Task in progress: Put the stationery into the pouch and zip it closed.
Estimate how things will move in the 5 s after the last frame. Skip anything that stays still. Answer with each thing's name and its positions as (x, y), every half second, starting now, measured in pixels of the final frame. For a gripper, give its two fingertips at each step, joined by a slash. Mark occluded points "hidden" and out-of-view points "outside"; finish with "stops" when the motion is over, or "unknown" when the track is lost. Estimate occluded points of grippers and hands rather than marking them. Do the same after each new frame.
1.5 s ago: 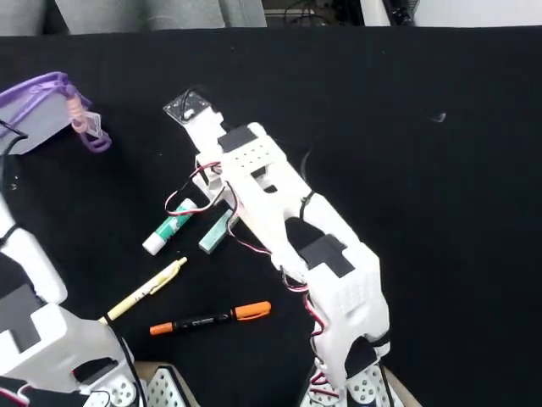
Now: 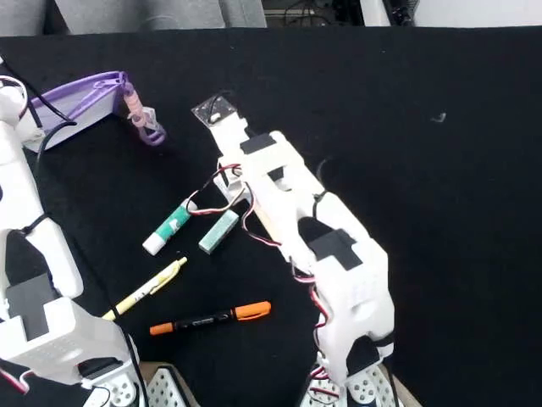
purple mesh zipper pouch: (75, 110) (125, 117) (176, 125) (222, 131) (250, 131) (263, 131) (264, 131) (265, 131) (265, 132) (200, 114) (94, 107)
cream highlighter with white cap: (257, 206) (280, 166) (304, 127) (323, 90) (322, 67) (315, 85) (304, 94) (294, 110) (288, 131) (157, 120) (99, 123)
left gripper: (36, 142)/(32, 136) (82, 142)/(80, 136) (129, 142)/(128, 136) (172, 143)/(172, 136) (203, 145)/(203, 138) (215, 146)/(216, 139) (215, 146)/(216, 139) (215, 146)/(216, 139) (216, 146)/(216, 139) (148, 133)/(148, 126) (48, 135)/(46, 128)
right gripper: (246, 200)/(257, 192) (269, 159)/(283, 151) (292, 118)/(309, 110) (310, 80)/(331, 73) (310, 56)/(335, 49) (309, 70)/(336, 65) (302, 79)/(328, 77) (285, 76)/(320, 67) (273, 78)/(326, 60) (284, 81)/(350, 61) (260, 123)/(319, 102)

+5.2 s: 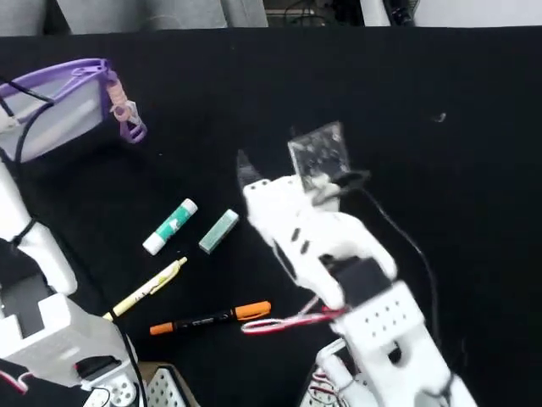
purple mesh zipper pouch: (53, 109) (43, 110) (41, 111) (42, 111) (44, 110) (45, 112) (53, 113) (84, 113) (139, 119) (193, 124) (193, 125)
cream highlighter with white cap: (61, 125) (51, 127) (49, 127) (50, 127) (52, 126) (53, 128) (61, 129) (91, 130) (143, 137) (195, 144) hidden
mint green eraser: (218, 231) (218, 231) (218, 231) (211, 232) (202, 232) (201, 234) (203, 236) (210, 207) (234, 138) (258, 70) (236, 72)
left gripper: (12, 142)/(8, 136) (6, 144)/(3, 137) (5, 144)/(2, 137) (6, 143)/(3, 137) (7, 142)/(3, 136) (8, 143)/(5, 137) (15, 143)/(12, 136) (43, 139)/(40, 132) (94, 137)/(92, 130) (146, 136)/(145, 129) (146, 136)/(145, 129)
right gripper: (240, 150)/(293, 128) (216, 193)/(255, 194) (206, 214)/(239, 222) (201, 218)/(232, 226) (195, 219)/(225, 225) (187, 222)/(215, 226) (188, 228)/(212, 229) (201, 204)/(218, 201) (226, 141)/(244, 136) (251, 78)/(270, 71) (224, 76)/(248, 68)

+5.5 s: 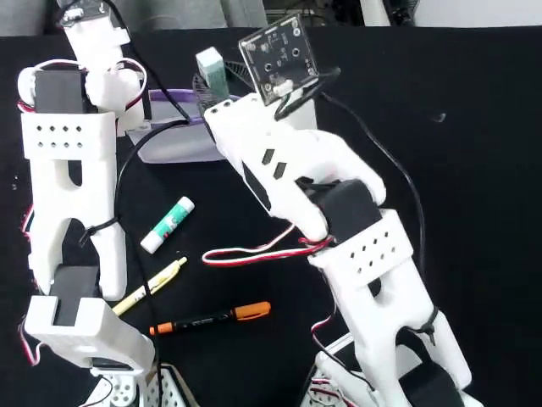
purple mesh zipper pouch: (193, 125) (193, 127) (193, 127) (191, 126) (188, 125) (61, 110) hidden hidden hidden hidden hidden
mint green eraser: (213, 75) (190, 87) (196, 98) hidden hidden hidden hidden hidden hidden hidden hidden
yellow pen: (137, 295) (137, 295) (137, 295) (137, 295) (137, 295) (137, 295) (137, 295) (137, 295) (136, 293) (135, 291) (148, 250)
left gripper: (146, 137)/(145, 130) (146, 137)/(145, 131) (146, 137)/(145, 131) (143, 137)/(142, 130) (140, 137)/(139, 130) (17, 141)/(14, 134) outside outside outside outside outside
right gripper: (197, 75)/(225, 64) (174, 85)/(201, 75) (179, 96)/(206, 85) (181, 87)/(233, 64) (184, 79)/(261, 42) (197, 101)/(268, 70) (178, 188)/(222, 154) (162, 260)/(182, 227) (157, 274)/(170, 249) (153, 288)/(158, 271) (164, 262)/(167, 250)

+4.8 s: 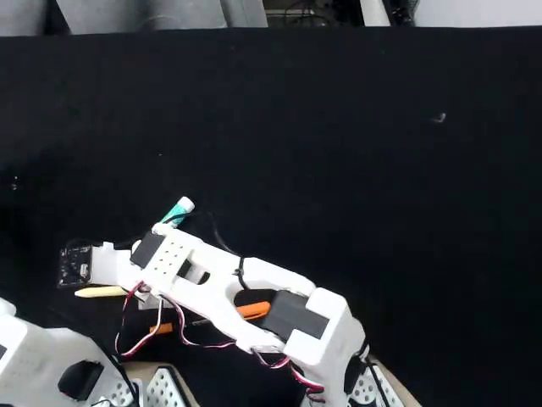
purple mesh zipper pouch: hidden hidden (112, 121) (141, 124) (178, 128) (200, 131) (200, 134) (200, 135) (199, 135) (199, 134) (182, 130)
cream highlighter with white cap: hidden hidden (117, 142) (144, 147) (178, 152) (199, 156) (199, 159) (199, 160) (199, 160) (198, 160) (183, 154)
yellow pen: (134, 290) (169, 191) (205, 92) (224, 60) (240, 45) (247, 36) (242, 36) (231, 45) hidden hidden hidden
left gripper: outside outside (64, 142)/(62, 136) (94, 142)/(92, 135) (130, 141)/(129, 134) (152, 141)/(152, 134) (152, 143)/(152, 136) (152, 144)/(152, 137) (152, 144)/(151, 137) (151, 144)/(150, 137) (135, 142)/(134, 135)
right gripper: (150, 296)/(151, 284) (186, 212)/(192, 200) (222, 127)/(232, 115) (228, 95)/(244, 85) (227, 76)/(249, 68) (224, 65)/(249, 60) (216, 68)/(243, 65) (204, 82)/(230, 79) (197, 91)/(225, 83) (196, 92)/(229, 76) (208, 84)/(247, 64)

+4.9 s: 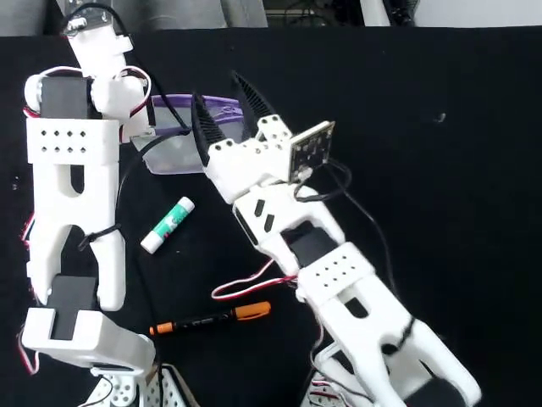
purple mesh zipper pouch: (198, 134) (112, 119) (14, 125) (2, 123) (2, 125) (2, 133) (3, 141) (4, 144) (4, 144) (23, 132) (72, 125)
cream highlighter with white cap: (197, 159) (115, 139) (21, 144) hidden hidden hidden hidden hidden hidden (42, 142) (78, 145)
orange and black marker: (211, 319) (211, 319) (211, 319) (211, 319) (211, 319) (211, 320) (211, 321) (210, 321) (205, 301) (226, 204) (231, 124)
left gripper: (151, 143)/(150, 137) (86, 137)/(85, 131) outside outside outside outside outside outside outside outside outside
right gripper: (195, 92)/(233, 71) (238, 89)/(279, 71) (203, 230)/(227, 198) (189, 319)/(195, 286) (191, 331)/(195, 299) (190, 329)/(192, 306) (189, 328)/(190, 313) (187, 327)/(188, 315) (183, 302)/(185, 290) (206, 197)/(215, 185) (213, 116)/(227, 105)

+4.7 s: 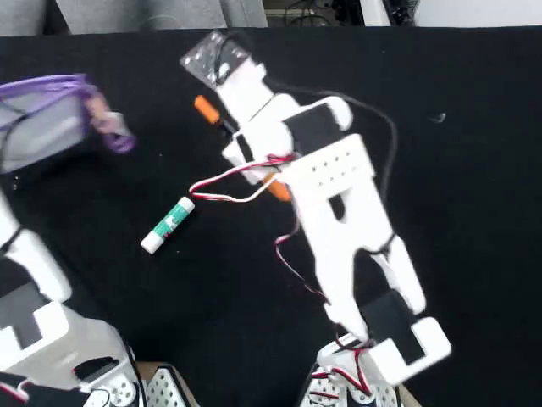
purple mesh zipper pouch: (36, 124) (97, 126) (158, 128) (195, 129) (194, 127) (193, 125) (193, 125) (178, 121) (50, 119) (2, 128) (3, 128)
cream highlighter with white cap: (42, 142) (101, 147) (160, 152) (195, 154) (194, 153) (193, 151) hidden (180, 148) (89, 134) hidden hidden
orange and black marker: (242, 148) (223, 108) (204, 68) (191, 50) (189, 68) (190, 91) (186, 96) (182, 136) (86, 129) hidden hidden
left gripper: outside outside outside (149, 139)/(148, 132) (148, 137)/(147, 131) (147, 136)/(146, 129) (146, 136)/(145, 129) (134, 135)/(133, 128) (36, 141)/(32, 134) outside outside
right gripper: (224, 137)/(236, 126) (206, 102)/(222, 91) (189, 67)/(207, 56) (178, 52)/(196, 41) (178, 70)/(194, 60) (181, 93)/(195, 81) (179, 101)/(199, 84) (202, 92)/(252, 61) (214, 108)/(269, 89) (187, 173)/(233, 173) (167, 201)/(199, 208)

